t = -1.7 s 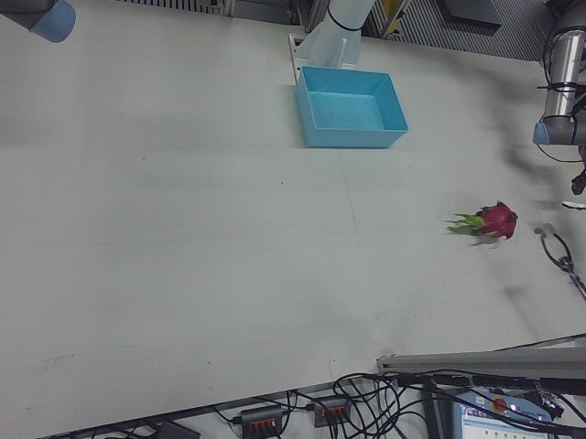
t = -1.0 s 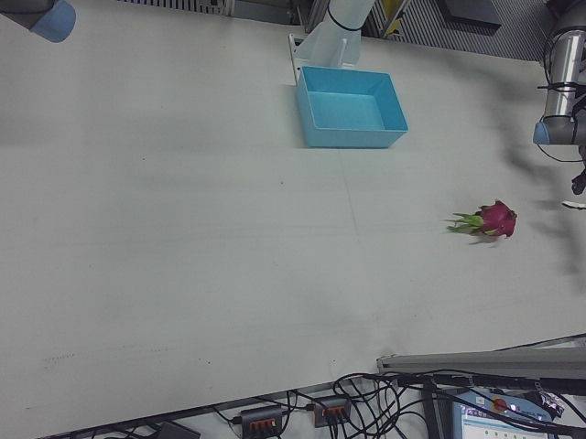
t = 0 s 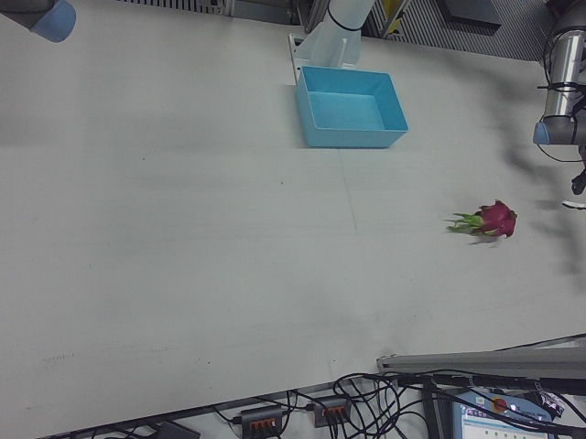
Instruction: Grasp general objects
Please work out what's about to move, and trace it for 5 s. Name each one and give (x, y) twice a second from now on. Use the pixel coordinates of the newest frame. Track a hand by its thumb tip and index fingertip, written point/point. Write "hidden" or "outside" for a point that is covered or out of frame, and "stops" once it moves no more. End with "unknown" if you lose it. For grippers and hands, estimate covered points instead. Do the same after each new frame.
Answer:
white five-fingered robot hand: (562, 203)/(584, 243) (562, 203)/(584, 243) (562, 203)/(584, 243) (563, 202)/(584, 242) (557, 196)/(584, 235) (548, 189)/(580, 225) (530, 175)/(558, 211) (509, 165)/(537, 207) (491, 167)/(531, 223) (485, 176)/(529, 235) (485, 187)/(528, 245)

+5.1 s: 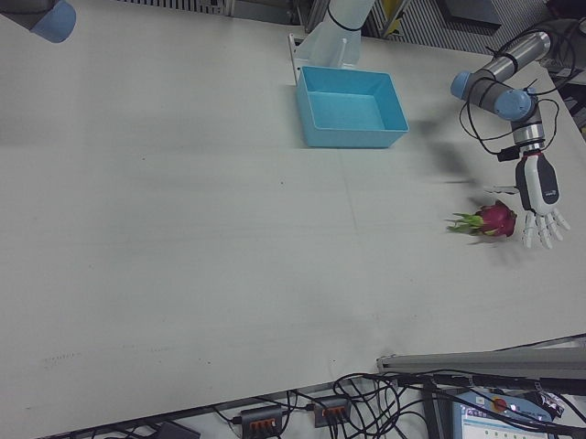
pink dragon fruit: (490, 219) (490, 219) (490, 219) (490, 220) (490, 220) (491, 220) (490, 220) (490, 220) (496, 214) (502, 207) (484, 173)
white five-fingered robot hand: (485, 189)/(527, 247) (481, 191)/(523, 250) (477, 193)/(518, 252) (473, 194)/(515, 254) (471, 196)/(515, 256) (470, 198)/(516, 257) (469, 198)/(507, 248) (469, 199)/(498, 238) (473, 193)/(507, 232) (478, 186)/(518, 226) (476, 155)/(493, 191)

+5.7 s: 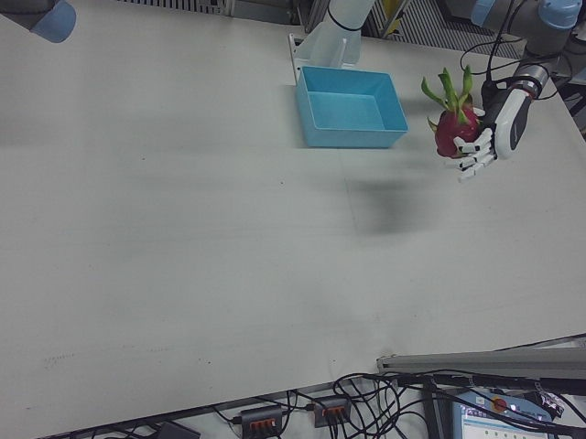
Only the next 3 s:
pink dragon fruit: (455, 123) (407, 93) (361, 66) (348, 58) stops
white five-fingered robot hand: (472, 110)/(455, 139) (419, 90)/(399, 109) (369, 71)/(348, 81) (356, 63)/(334, 71) stops

